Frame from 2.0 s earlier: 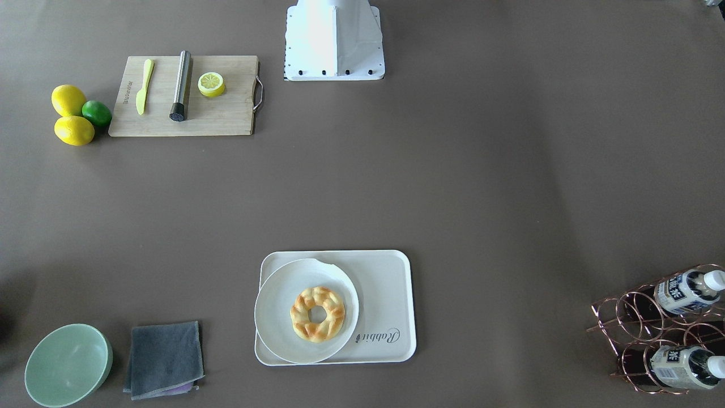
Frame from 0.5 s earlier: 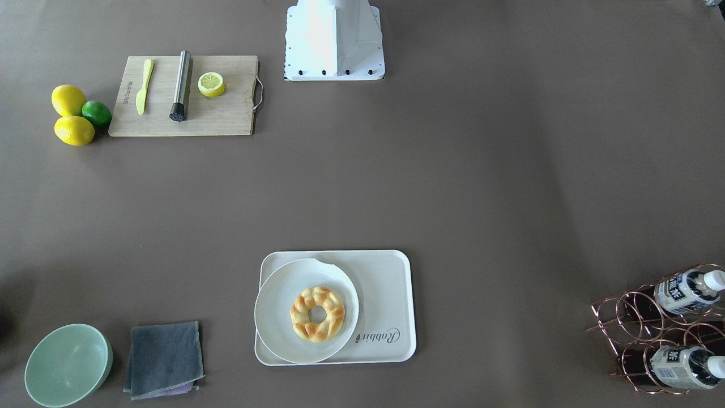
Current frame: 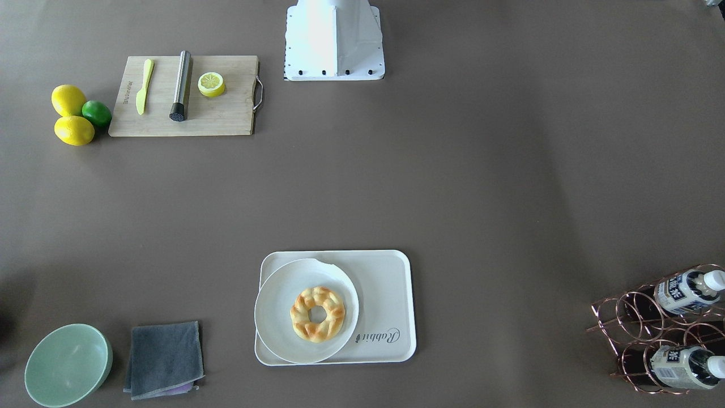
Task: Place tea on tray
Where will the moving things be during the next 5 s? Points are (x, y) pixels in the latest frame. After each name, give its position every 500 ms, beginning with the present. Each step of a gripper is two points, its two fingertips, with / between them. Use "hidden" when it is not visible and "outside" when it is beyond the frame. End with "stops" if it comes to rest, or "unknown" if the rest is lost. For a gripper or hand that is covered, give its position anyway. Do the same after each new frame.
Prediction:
right gripper: outside outside outside outside outside outside outside outside (664, 241)/(718, 250) (674, 254)/(720, 263) (685, 267)/(723, 275)

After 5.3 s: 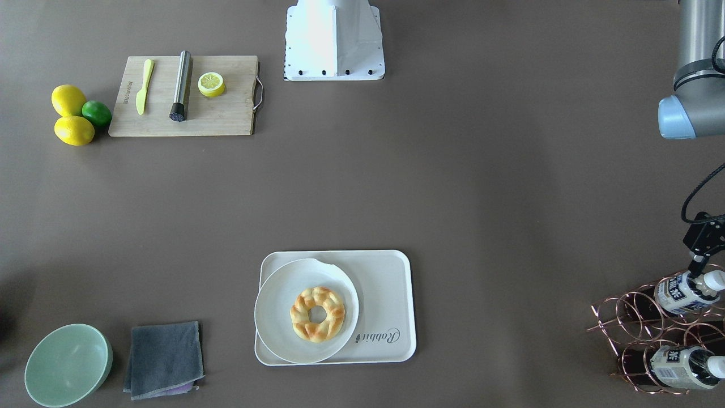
tea bottle with white cap: (677, 295) (677, 295) (677, 295) (678, 286) (680, 265) (683, 244) (582, 223) (454, 202) (375, 186) (358, 176) (340, 166)
right gripper: (692, 275)/(724, 283) (696, 278)/(724, 284) (700, 281)/(723, 284) (702, 282)/(723, 284) outside outside outside outside (375, 164)/(397, 166) (355, 154)/(376, 156) (335, 144)/(355, 145)

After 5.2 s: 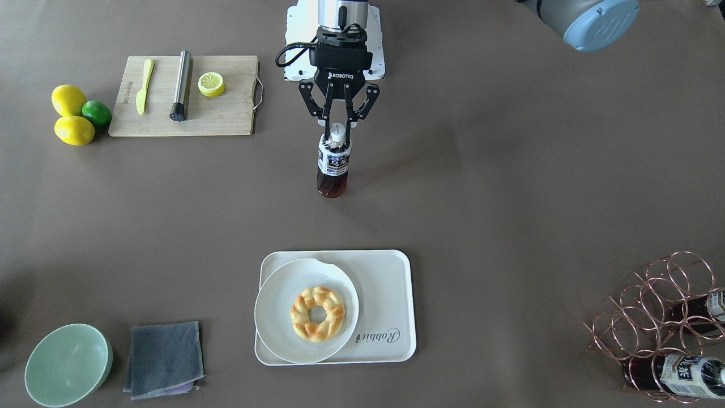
left gripper: outside outside outside outside outside outside outside outside (239, 126)/(296, 122) (257, 121)/(312, 117) (275, 115)/(328, 113)
right gripper: (326, 139)/(347, 141) (321, 137)/(352, 138) (315, 134)/(356, 136) (382, 153)/(430, 154) (454, 174)/(509, 173) (527, 195)/(588, 193) outside outside outside outside outside

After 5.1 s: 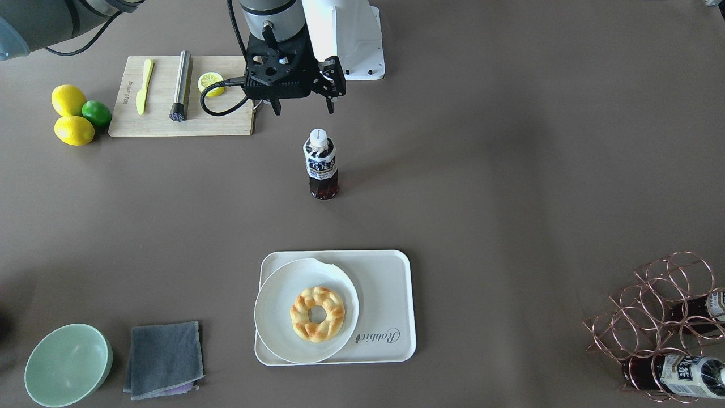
tea bottle with white cap: (322, 165) (322, 165) (322, 165) (322, 165) (322, 165) (322, 165) (322, 166) (323, 167) (329, 172) (345, 196) (366, 240)
left gripper: (278, 114)/(331, 112) (286, 130)/(336, 128) (295, 145)/(341, 144) (297, 144)/(340, 144) (296, 139)/(337, 139) (298, 141)/(335, 141) (301, 142)/(333, 142) (306, 143)/(330, 143) (314, 147)/(335, 147) (332, 172)/(354, 172) (356, 222)/(379, 222)

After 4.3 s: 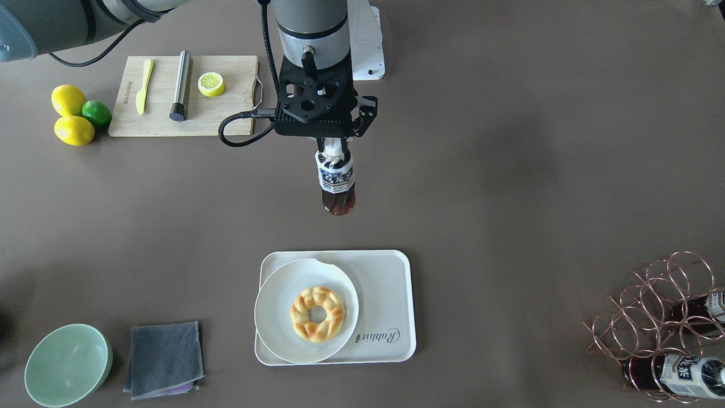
tea bottle with white cap: (336, 178) (358, 222) (379, 267) (387, 282) stops
left gripper: (322, 152)/(344, 152) (346, 202)/(369, 202) (371, 252)/(394, 252) (380, 270)/(403, 270) (380, 270)/(403, 270) (373, 268)/(413, 268) (352, 232)/(409, 233) (331, 181)/(392, 184) outside outside outside

